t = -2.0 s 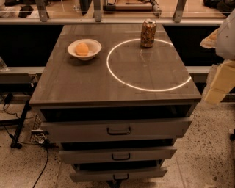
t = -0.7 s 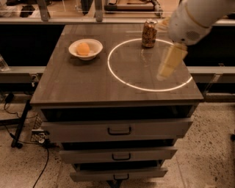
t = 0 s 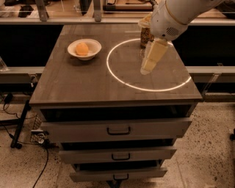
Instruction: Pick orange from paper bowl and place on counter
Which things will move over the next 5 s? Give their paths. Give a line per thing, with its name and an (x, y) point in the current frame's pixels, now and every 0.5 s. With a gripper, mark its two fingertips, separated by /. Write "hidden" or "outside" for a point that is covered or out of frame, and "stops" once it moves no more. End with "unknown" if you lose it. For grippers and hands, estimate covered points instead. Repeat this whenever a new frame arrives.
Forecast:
robot gripper with yellow fingers: (144, 72)/(139, 24) (122, 66)/(120, 21) (93, 55)/(97, 18) (83, 50)/(91, 15) (77, 47)/(88, 17) (75, 46)/(86, 21) (73, 45)/(84, 24) (74, 47)/(83, 30) (76, 48)/(82, 34) (77, 50)/(81, 37) (77, 51)/(80, 40)

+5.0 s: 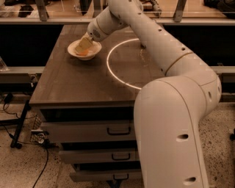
orange: (82, 49) (82, 49) (81, 49) (84, 46) (92, 38) (101, 31) (115, 30) (120, 37) (125, 44) (121, 47) (117, 52)
robot gripper with yellow fingers: (77, 51)/(80, 40) (77, 52)/(80, 42) (78, 53)/(80, 43) (81, 51)/(83, 42) (89, 44)/(91, 34) (97, 37)/(100, 27) (111, 35)/(113, 26) (116, 42)/(119, 33) (122, 49)/(125, 40) (118, 52)/(121, 43) (115, 59)/(126, 41)

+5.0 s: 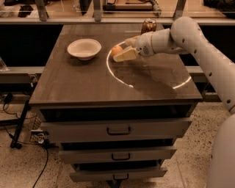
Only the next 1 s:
robot gripper with yellow fingers: (115, 59)/(126, 41) (119, 65)/(134, 38) (127, 64)/(145, 37)

